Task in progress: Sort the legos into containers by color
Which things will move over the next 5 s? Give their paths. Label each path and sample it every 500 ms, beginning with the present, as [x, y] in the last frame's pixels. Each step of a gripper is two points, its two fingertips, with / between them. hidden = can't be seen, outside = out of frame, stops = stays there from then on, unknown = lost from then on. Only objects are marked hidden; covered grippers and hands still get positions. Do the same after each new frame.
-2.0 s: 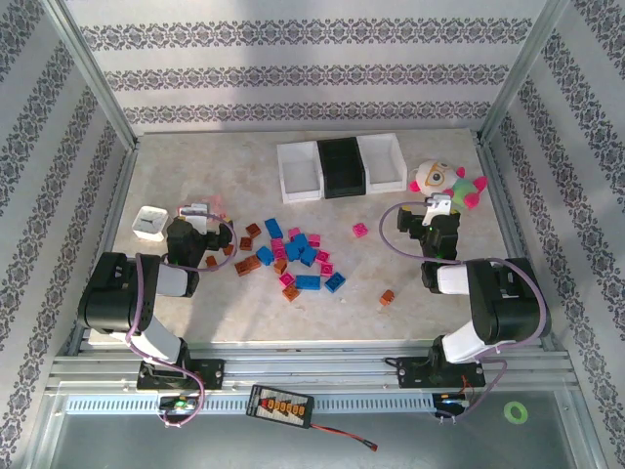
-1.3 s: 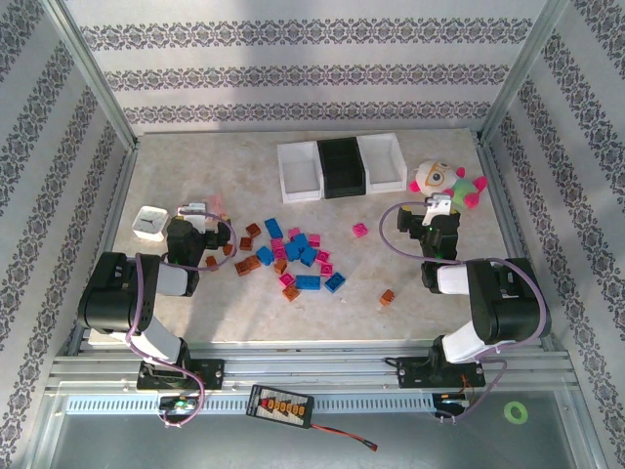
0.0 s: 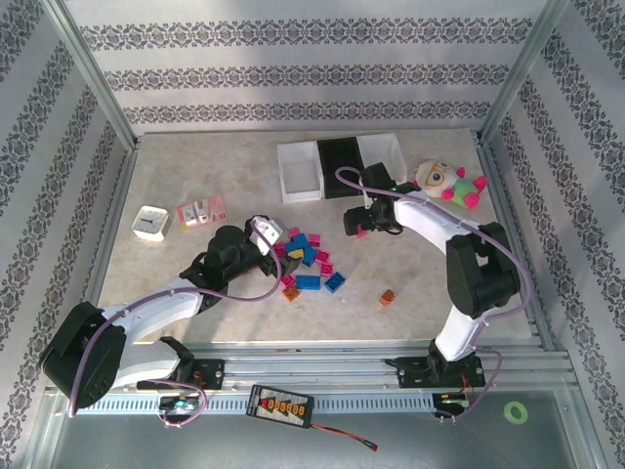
pink square lego brick: [359, 231] hidden hidden hidden [375, 181] stops
robot's left gripper: [277, 224]/[301, 251] [277, 227]/[301, 254] [277, 230]/[301, 256] [279, 230]/[303, 255] [278, 230]/[302, 254] [249, 219]/[283, 229] [236, 228]/[265, 231] [239, 239]/[252, 241] [243, 231]/[252, 232] [263, 174]/[273, 174] [290, 142]/[298, 142]
robot's right gripper: [354, 227]/[386, 222] [350, 231]/[367, 228] [355, 226]/[363, 225] [383, 166]/[391, 168] [378, 160]/[396, 165] [365, 174]/[394, 175] [331, 228]/[359, 218] [319, 238]/[347, 225] [319, 231]/[347, 219] [325, 223]/[354, 213] [336, 224]/[366, 216]

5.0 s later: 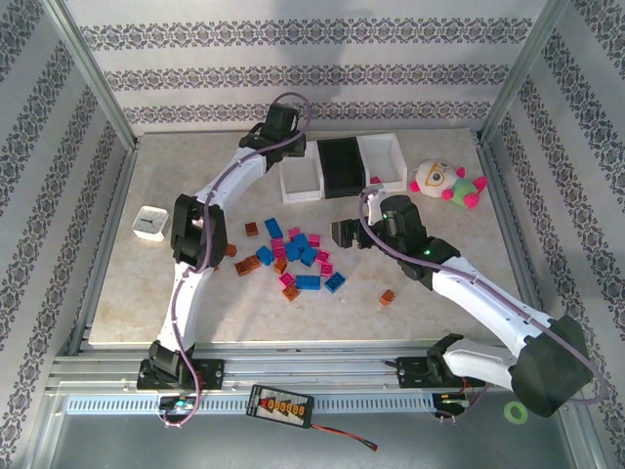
pink square lego brick: [326, 270] [326, 270] [326, 270] [326, 270] hidden hidden hidden hidden [333, 180] stops
robot's left gripper: [290, 142]/[298, 142] [285, 147]/[309, 148] [257, 155]/[290, 156] [239, 195]/[270, 214] [253, 217]/[276, 246] [273, 222]/[294, 252] [278, 217]/[302, 243] [269, 214]/[298, 234] [231, 220]/[266, 221] [220, 236]/[250, 230] [238, 224]/[257, 220]
robot's right gripper: [336, 224]/[366, 216] [342, 217]/[373, 212] [320, 241]/[350, 234] [313, 269]/[336, 264] [322, 268]/[329, 266] [331, 230]/[339, 230] [346, 162]/[354, 163] [335, 160]/[354, 163] [336, 171]/[363, 171] [315, 228]/[343, 221] [312, 234]/[341, 229]

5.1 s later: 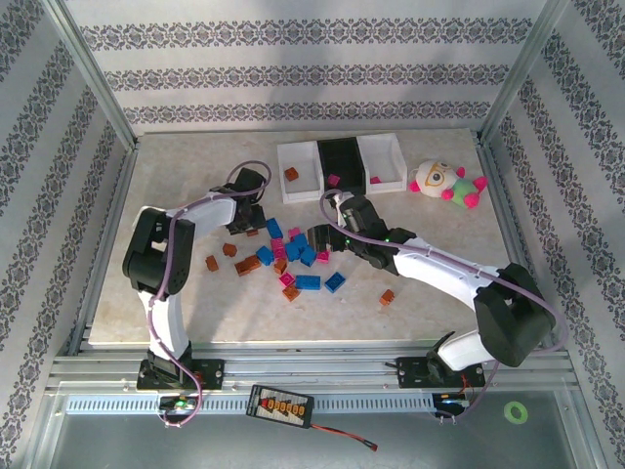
orange square lego brick: [251, 230] [255, 222] hidden hidden [295, 189] hidden hidden [295, 189] stops
robot's left gripper: [241, 227]/[257, 223] [249, 222]/[258, 220] [279, 153]/[288, 151] [291, 156]/[299, 155] [293, 153]/[322, 156] [302, 174]/[328, 194] [297, 207]/[314, 238] [296, 211]/[313, 242] [293, 216]/[310, 247] [272, 223]/[295, 250] [259, 224]/[287, 245]
robot's right gripper: [313, 234]/[341, 228] [314, 229]/[343, 223] [322, 225]/[352, 221] [337, 224]/[368, 222] [379, 223]/[410, 231] [383, 252]/[415, 261] [371, 290]/[397, 297] [373, 294]/[391, 298] [376, 290]/[383, 292] [347, 228]/[354, 229] [310, 175]/[316, 175]

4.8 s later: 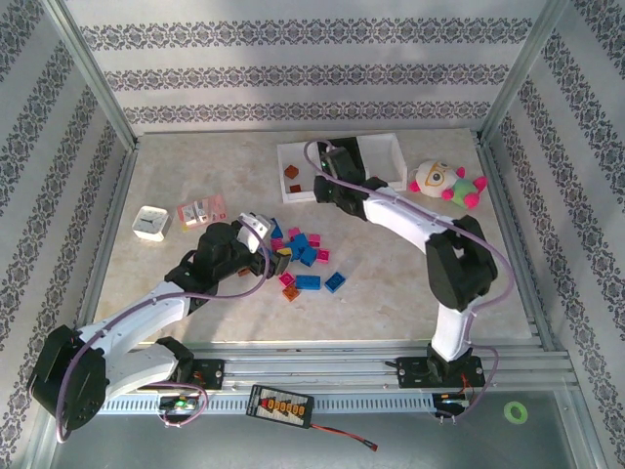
robot's left gripper: [262, 227]/[289, 250] [255, 222]/[285, 241] [253, 220]/[284, 238] [259, 224]/[288, 242] [267, 224]/[292, 249] [269, 229]/[293, 256] [269, 232]/[292, 259] [269, 233]/[292, 260] [275, 231]/[298, 257] [272, 231]/[295, 257] [265, 233]/[289, 259]
robot's right gripper: [321, 186]/[328, 186] [299, 165]/[305, 165] [292, 165]/[309, 163] [303, 184]/[331, 180] [330, 252]/[360, 243] [327, 286]/[353, 274] [328, 285]/[346, 278] [345, 256]/[360, 254] [382, 177]/[395, 182] [373, 156]/[384, 161] [372, 159]/[382, 164]

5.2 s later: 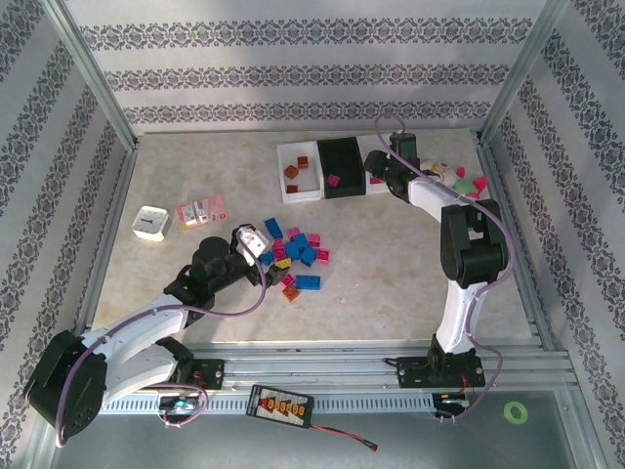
robot's right gripper: [373, 160]/[384, 166] [376, 151]/[387, 157] [373, 150]/[387, 158] [376, 158]/[388, 164] [374, 168]/[385, 172] [372, 182]/[380, 184] [375, 183]/[381, 184] [372, 177]/[383, 178] [370, 186]/[380, 187] [370, 188]/[381, 189] [373, 182]/[380, 183]

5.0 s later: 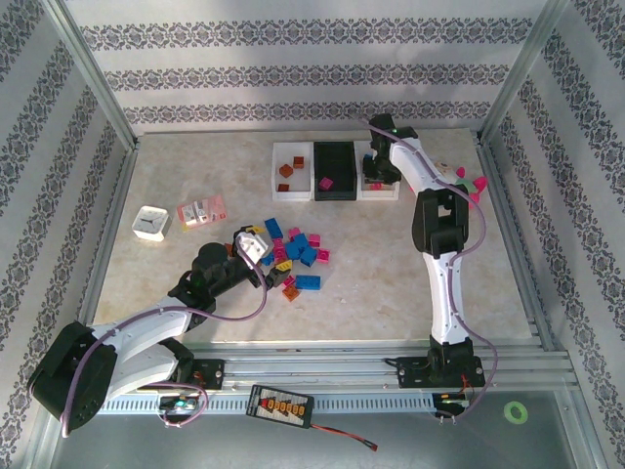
pink square lego brick: [375, 185] [366, 166] [350, 169] [338, 172] stops
long blue lego brick: [308, 282] [308, 282] [308, 282] [308, 282] [308, 282] [308, 282] [313, 282] [331, 280] hidden hidden hidden
robot's left gripper: [267, 233]/[290, 261] [267, 233]/[290, 261] [265, 233]/[289, 260] [248, 223]/[280, 235] [239, 232]/[272, 239] [235, 234]/[267, 238] [226, 238]/[259, 239] [229, 240]/[261, 241] [229, 240]/[261, 241] [250, 238]/[280, 248] [272, 230]/[299, 247]
robot's right gripper: [373, 183]/[380, 183] [362, 165]/[369, 165] [328, 168]/[340, 168] [332, 176]/[355, 175] [323, 256]/[347, 253] [303, 275]/[327, 270] [304, 279]/[327, 276] [319, 277]/[351, 274] [324, 283]/[345, 281] [342, 234]/[363, 236] [374, 162]/[391, 170]

